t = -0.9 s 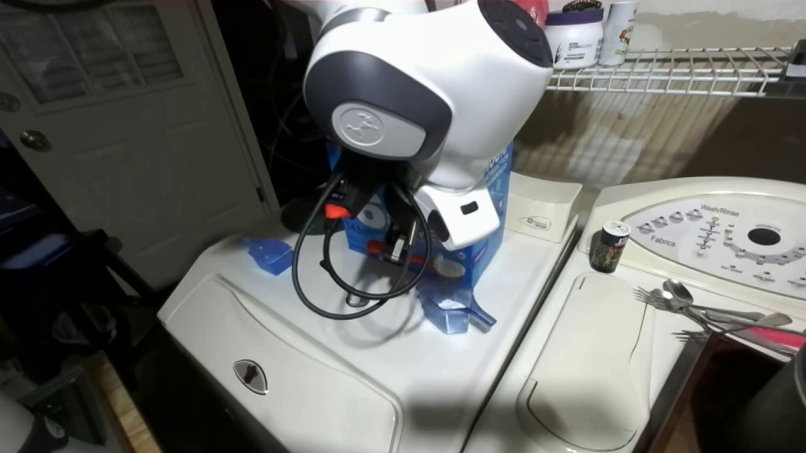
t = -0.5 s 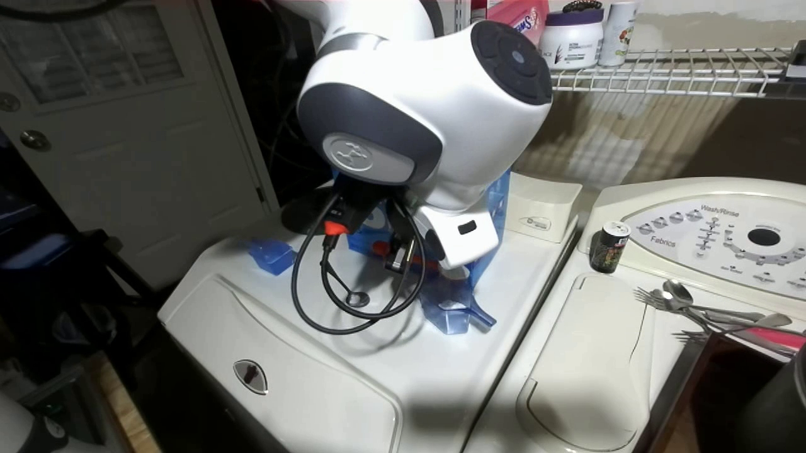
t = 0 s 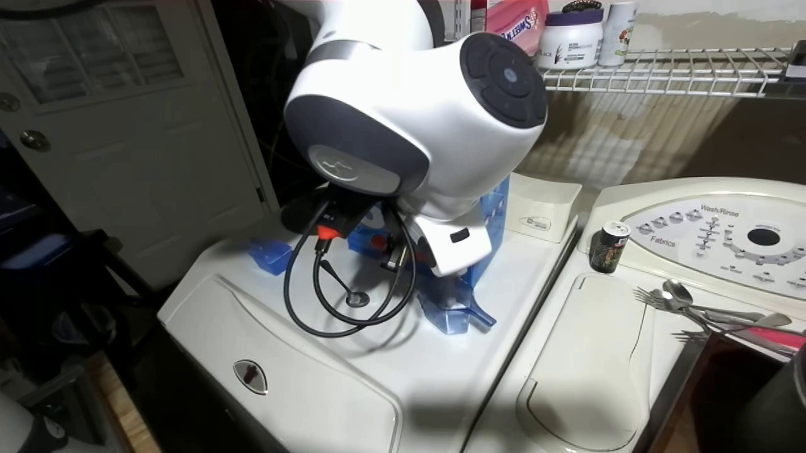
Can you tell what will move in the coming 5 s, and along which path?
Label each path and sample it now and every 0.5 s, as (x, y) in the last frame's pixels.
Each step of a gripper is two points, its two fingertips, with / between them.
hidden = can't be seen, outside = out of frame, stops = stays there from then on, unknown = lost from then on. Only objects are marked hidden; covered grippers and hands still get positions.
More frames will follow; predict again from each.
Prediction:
orange measuring spoon: (422, 258) (423, 261) (419, 262) (410, 262) (400, 268) (387, 277) (370, 287) (352, 297) (344, 304) (341, 308) (338, 312)
gripper: (387, 257)/(392, 245) (387, 260)/(392, 247) (384, 257)/(390, 244) (374, 261)/(379, 249) (362, 267)/(367, 256) (346, 275)/(352, 265) (327, 280)/(334, 271) (311, 289)/(319, 281) (307, 299)/(316, 292) (306, 306)/(315, 298) (305, 307)/(313, 299)

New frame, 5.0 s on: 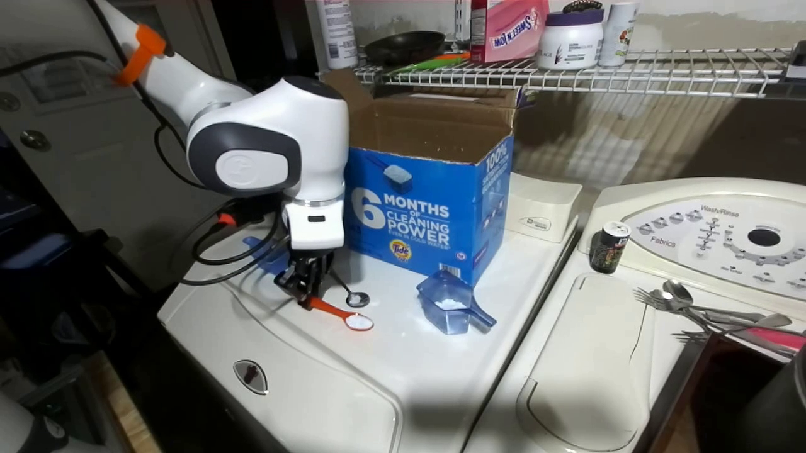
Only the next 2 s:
gripper: (305, 307)/(313, 299) (304, 310)/(312, 302) (303, 313)/(315, 301) (303, 314)/(331, 287) (327, 287)/(352, 254)

